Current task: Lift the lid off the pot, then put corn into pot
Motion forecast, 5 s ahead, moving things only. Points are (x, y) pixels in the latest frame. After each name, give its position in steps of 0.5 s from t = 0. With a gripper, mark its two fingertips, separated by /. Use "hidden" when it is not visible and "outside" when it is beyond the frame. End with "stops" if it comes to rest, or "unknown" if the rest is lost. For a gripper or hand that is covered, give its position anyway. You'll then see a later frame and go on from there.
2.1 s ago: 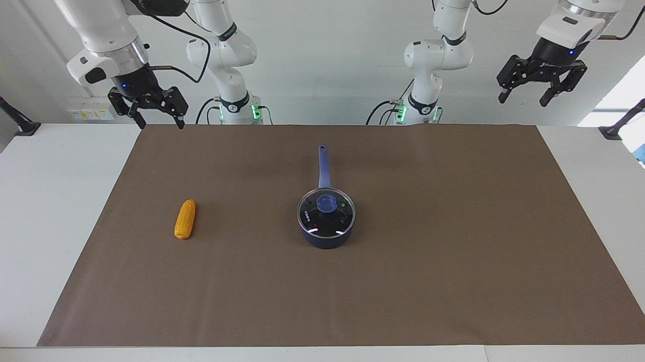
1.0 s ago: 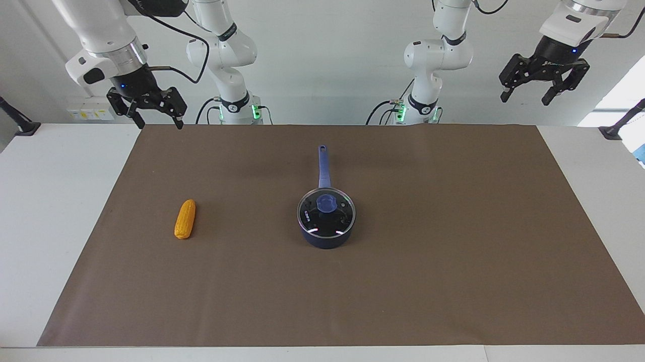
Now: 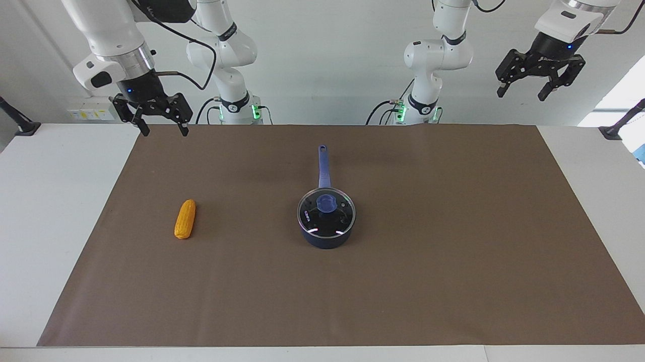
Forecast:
yellow corn cob: (185, 219) (185, 219) (185, 219) (185, 219) (186, 219) (186, 216) (185, 211) (185, 194) (191, 190) (197, 188) (201, 188)
glass lid with blue knob: (326, 210) (326, 210) (326, 210) (326, 210) (326, 210) (326, 210) (326, 210) (326, 210) (328, 206) (335, 203) (370, 201)
robot's left gripper: (503, 95)/(541, 97) (500, 96)/(539, 99) (453, 117)/(492, 122) (388, 141)/(424, 146) (332, 175)/(365, 176) (315, 204)/(345, 204) (309, 209)/(338, 207) (309, 208)/(338, 206) (318, 207)/(337, 205) (323, 193)/(343, 191) (363, 194)/(383, 192)
robot's right gripper: (148, 133)/(184, 133) (158, 180)/(191, 183) (160, 224)/(190, 229) (171, 225)/(198, 230) (175, 232)/(201, 237) (183, 232)/(196, 234) (177, 232)/(191, 233) (177, 211)/(192, 211) (188, 206)/(203, 207) stops

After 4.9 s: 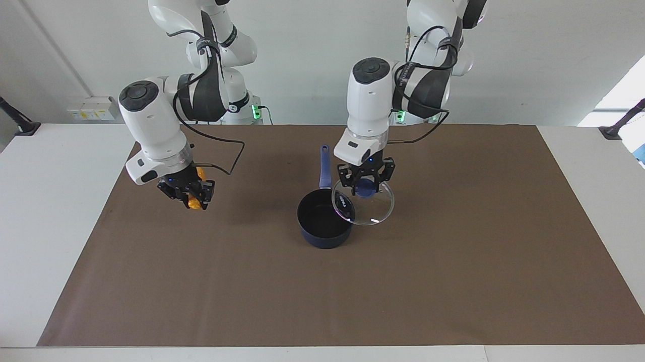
yellow corn cob: (198, 188) (222, 187) (262, 190) (295, 198) (323, 212) (327, 219) stops
glass lid with blue knob: (363, 200) (416, 203) (455, 206) (480, 219) (481, 230) stops
robot's left gripper: (355, 194)/(376, 191) (409, 196)/(430, 194) (450, 198)/(471, 200) (475, 213)/(495, 215) (477, 224)/(497, 228) (476, 225)/(495, 229) (473, 224)/(495, 229) (476, 221)/(507, 227) (500, 199)/(536, 204) (508, 162)/(548, 167) (509, 112)/(551, 116)
robot's right gripper: (190, 206)/(204, 207) (214, 204)/(228, 206) (254, 204)/(269, 206) (289, 209)/(303, 211) (317, 224)/(331, 226) (322, 230)/(336, 232) (322, 228)/(335, 229) (314, 224)/(343, 226) (297, 217)/(329, 219) (228, 190)/(264, 192) (167, 162)/(204, 164)

